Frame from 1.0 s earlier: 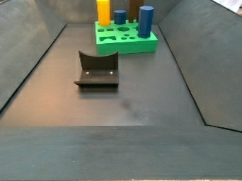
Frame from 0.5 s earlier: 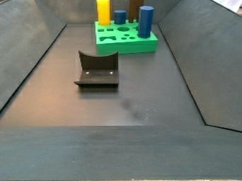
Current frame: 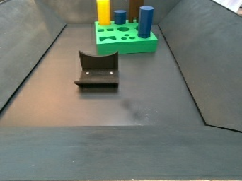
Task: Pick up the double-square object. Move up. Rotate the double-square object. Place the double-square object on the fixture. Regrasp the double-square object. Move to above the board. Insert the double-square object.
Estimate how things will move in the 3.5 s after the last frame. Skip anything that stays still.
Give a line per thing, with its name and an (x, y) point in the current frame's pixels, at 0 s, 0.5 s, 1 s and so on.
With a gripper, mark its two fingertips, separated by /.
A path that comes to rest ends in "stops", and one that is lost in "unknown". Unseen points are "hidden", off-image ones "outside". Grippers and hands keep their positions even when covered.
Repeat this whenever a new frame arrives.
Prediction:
red double-square object: hidden hidden hidden hidden (101, 4) (105, 14) (107, 16) (103, 17)
gripper: outside outside outside outside outside (98, 10)/(107, 10) (103, 15)/(112, 14) (98, 15)/(107, 14)

